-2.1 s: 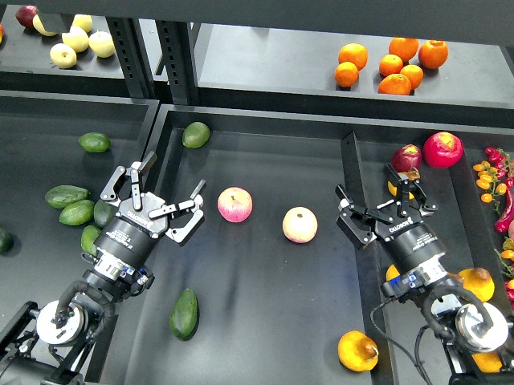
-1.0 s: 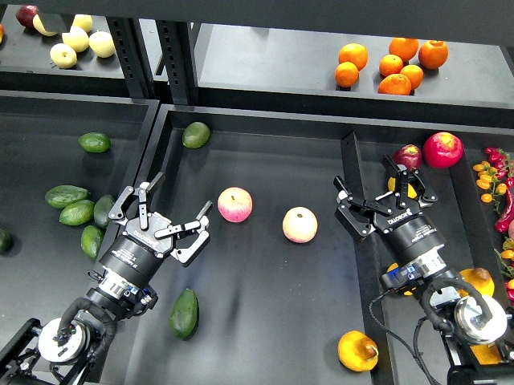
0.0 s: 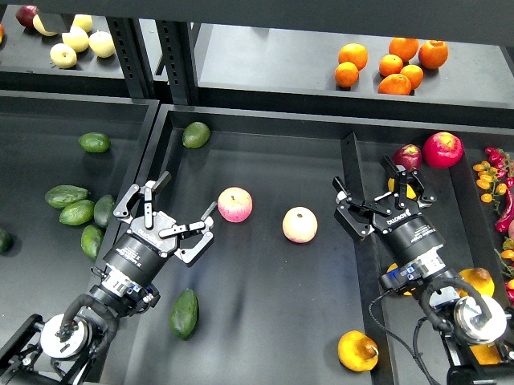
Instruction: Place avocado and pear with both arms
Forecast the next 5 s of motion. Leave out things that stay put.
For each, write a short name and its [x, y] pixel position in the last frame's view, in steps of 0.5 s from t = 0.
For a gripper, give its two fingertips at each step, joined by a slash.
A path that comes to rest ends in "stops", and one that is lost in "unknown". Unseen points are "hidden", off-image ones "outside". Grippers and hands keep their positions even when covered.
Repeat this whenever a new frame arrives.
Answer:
robot's left gripper: [179, 180]/[220, 209] [192, 171]/[219, 214] [201, 182]/[198, 232] [214, 249]/[179, 278] [191, 248]/[150, 253] [193, 273]/[153, 267] [193, 287]/[153, 279] [197, 301]/[157, 292] [197, 310]/[158, 301] [189, 309]/[169, 305] [176, 309]/[172, 309]
robot's right gripper: [382, 167]/[339, 184] [385, 163]/[342, 179] [397, 141]/[353, 156] [402, 135]/[357, 151] [407, 131]/[361, 148] [408, 130]/[362, 146] [411, 128]/[365, 144] stops

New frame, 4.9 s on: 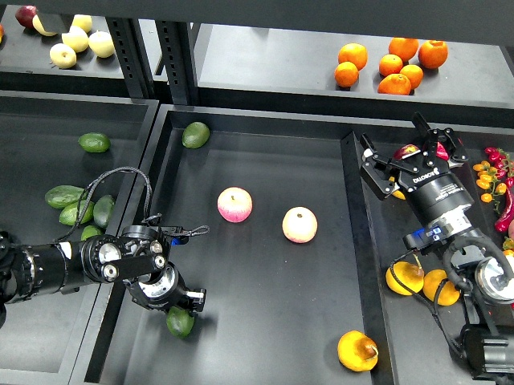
green avocado: [180, 318] [193, 272] [136, 198] [76, 201] [53, 241] [50, 262] [49, 269] [48, 275] [55, 272] [62, 269] [60, 273]
robot's left gripper: [176, 310]/[172, 310] [192, 246]/[187, 247] [126, 189]/[121, 192] [62, 204]/[58, 208] [43, 244]/[38, 248] [40, 261]/[34, 267] [39, 267]/[32, 273] [42, 271]/[31, 281] [47, 263]/[27, 283] [53, 257]/[28, 282] [68, 219]/[42, 255]
robot's right gripper: [414, 126]/[367, 142] [414, 126]/[368, 142] [410, 129]/[364, 145] [404, 129]/[358, 146] [395, 131]/[350, 149] [394, 131]/[350, 150] [394, 132]/[350, 151] [391, 133]/[347, 152] stops

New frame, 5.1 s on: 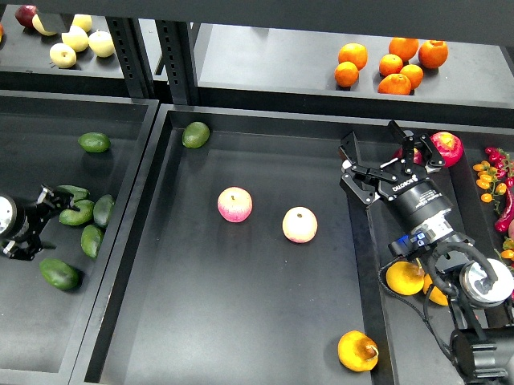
robot's left gripper: [68, 212]/[45, 248] [92, 175]/[82, 216] [151, 151]/[157, 193] [189, 139]/[211, 178] [192, 157]/[222, 188] [169, 161]/[203, 188] [167, 175]/[200, 201] [167, 176]/[200, 202] [166, 180]/[200, 206] [169, 182]/[201, 209] [170, 176]/[204, 203]
robot's right gripper: [390, 134]/[346, 153] [388, 133]/[344, 152] [380, 138]/[337, 160] [406, 154]/[369, 188] [418, 181]/[399, 226] [390, 214]/[397, 262] [388, 264]/[416, 302] [360, 296]/[395, 324] [358, 310]/[396, 334] [352, 318]/[391, 340] [354, 325]/[388, 344]

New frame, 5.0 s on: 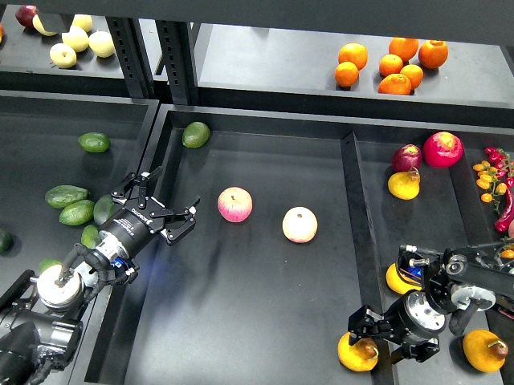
yellow pear: [357, 351] [357, 351] [352, 350] [345, 329] [419, 293] [431, 328] [434, 355] [426, 354] [421, 356] stops
robot's left gripper: [170, 176]/[204, 203] [170, 175]/[204, 202] [170, 175]/[204, 202] [170, 175]/[203, 202] [170, 176]/[204, 203] [174, 179]/[207, 207] [175, 180]/[207, 208] [174, 182]/[207, 210] [173, 184]/[206, 211] [174, 186]/[206, 214] [176, 181]/[209, 209]
robot's right gripper: [354, 325]/[388, 344] [358, 326]/[385, 341] [359, 336]/[368, 341] [337, 288]/[342, 295] [435, 281]/[440, 289] [452, 333]/[458, 343] [447, 341]/[454, 351] [436, 338]/[444, 349] [429, 333]/[443, 356] [432, 317]/[459, 360] [452, 266]/[466, 312]

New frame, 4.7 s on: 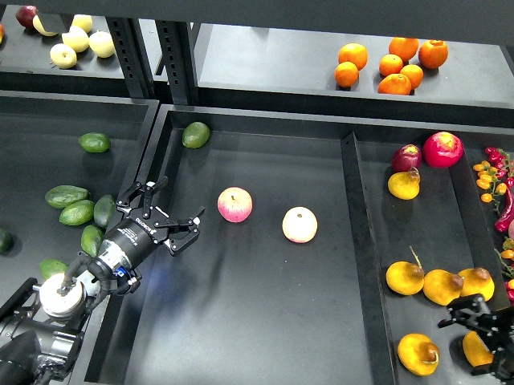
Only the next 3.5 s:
robot's left gripper: [175, 185]/[208, 213] [176, 179]/[208, 207] [173, 163]/[208, 190] [172, 158]/[207, 184] [170, 163]/[205, 189] [168, 177]/[203, 202] [171, 176]/[205, 201] [176, 157]/[210, 184]
robot's right gripper: [454, 315]/[481, 360] [434, 220]/[435, 267] [383, 165]/[359, 208] [342, 149]/[304, 179] [355, 157]/[315, 182] [335, 163]/[297, 192] [334, 167]/[296, 193] [336, 156]/[297, 180]

